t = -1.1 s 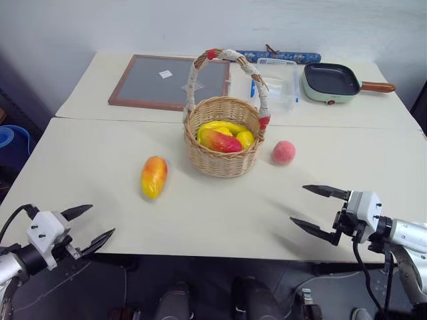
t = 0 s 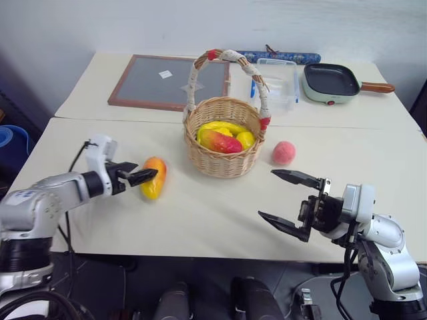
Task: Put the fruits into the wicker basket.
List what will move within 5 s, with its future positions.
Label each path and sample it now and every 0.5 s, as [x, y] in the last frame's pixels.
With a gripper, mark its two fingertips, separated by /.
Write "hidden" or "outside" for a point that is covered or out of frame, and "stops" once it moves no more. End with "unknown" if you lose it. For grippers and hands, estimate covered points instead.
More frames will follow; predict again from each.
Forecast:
orange-yellow mango: [154, 177] [157, 164] [194, 134] [236, 118] [230, 117] [231, 115] [232, 115] hidden [224, 114] [226, 114] [254, 117]
pink peach: [284, 152] [284, 152] [287, 153] [287, 153] [281, 151] [285, 153] [275, 156] [209, 112] [204, 115] [196, 121] [224, 119]
wicker basket: [225, 125] [225, 125] [228, 125] [228, 125] [222, 124] [223, 123] [224, 123] [219, 122] [216, 121] [218, 121] [244, 122]
left gripper: [138, 165]/[158, 171] [155, 162]/[169, 173] [159, 131]/[176, 148] [159, 109]/[178, 135] [141, 164]/[148, 198] [162, 158]/[170, 192] [156, 157]/[166, 191] [150, 151]/[164, 182] [152, 145]/[167, 175] [154, 140]/[168, 171] [160, 137]/[174, 168]
right gripper: [271, 171]/[258, 211] [272, 175]/[257, 215] [303, 177]/[282, 209] [338, 180]/[310, 204] [345, 175]/[318, 194] [284, 140]/[267, 155] [275, 149]/[258, 164] [211, 108]/[191, 121] [235, 112]/[216, 134] [256, 121]/[243, 146] [269, 113]/[258, 128]

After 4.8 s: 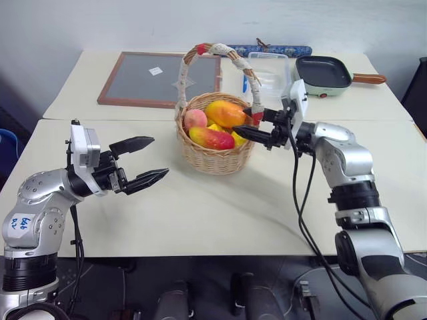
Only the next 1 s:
orange-yellow mango: [226, 114] [295, 122] [364, 129]
pink peach: [196, 121] [265, 117] [333, 113]
wicker basket: [218, 121] [283, 123] [347, 125]
left gripper: [155, 139]/[169, 169] [168, 136]/[180, 167] [181, 133]/[191, 164]
right gripper: [243, 111]/[232, 128] [308, 117]/[298, 128] [372, 124]/[365, 127]

